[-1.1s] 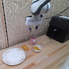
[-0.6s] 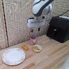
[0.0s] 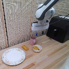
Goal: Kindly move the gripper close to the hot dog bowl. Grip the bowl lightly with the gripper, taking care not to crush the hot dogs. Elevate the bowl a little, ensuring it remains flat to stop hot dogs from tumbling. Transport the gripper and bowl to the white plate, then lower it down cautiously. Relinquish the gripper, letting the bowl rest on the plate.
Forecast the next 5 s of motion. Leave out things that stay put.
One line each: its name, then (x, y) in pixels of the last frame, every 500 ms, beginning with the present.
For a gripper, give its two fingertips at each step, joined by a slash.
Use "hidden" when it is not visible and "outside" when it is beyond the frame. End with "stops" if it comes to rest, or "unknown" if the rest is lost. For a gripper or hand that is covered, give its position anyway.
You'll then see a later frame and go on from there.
small white bowl: (37, 49) (37, 49) (37, 49) (37, 49) (38, 48) (38, 47) (39, 44) (40, 40) (38, 36) (33, 34) (25, 35)
yellow hot dog: (36, 48) (36, 48) (36, 48) (36, 48) (37, 48) (37, 47) (38, 43) (39, 40) (37, 36) (32, 33) (23, 35)
gripper: (43, 34)/(37, 35) (44, 38)/(38, 39) (45, 43)/(40, 44) (46, 46)/(40, 47) (46, 47)/(40, 48) (43, 47)/(42, 47) (43, 47)/(42, 47) (44, 40)/(44, 40) (44, 34)/(44, 34) (37, 31)/(37, 31) (29, 33)/(29, 33)

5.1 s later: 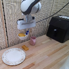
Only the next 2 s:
small white bowl: (23, 36) (15, 43) (14, 47) (14, 51) (14, 54)
yellow hot dog: (22, 35) (14, 42) (13, 47) (13, 51) (13, 54)
gripper: (28, 33)/(27, 33) (20, 40)/(19, 40) (17, 47)/(17, 47) (17, 51)/(17, 51) (18, 52)/(17, 53)

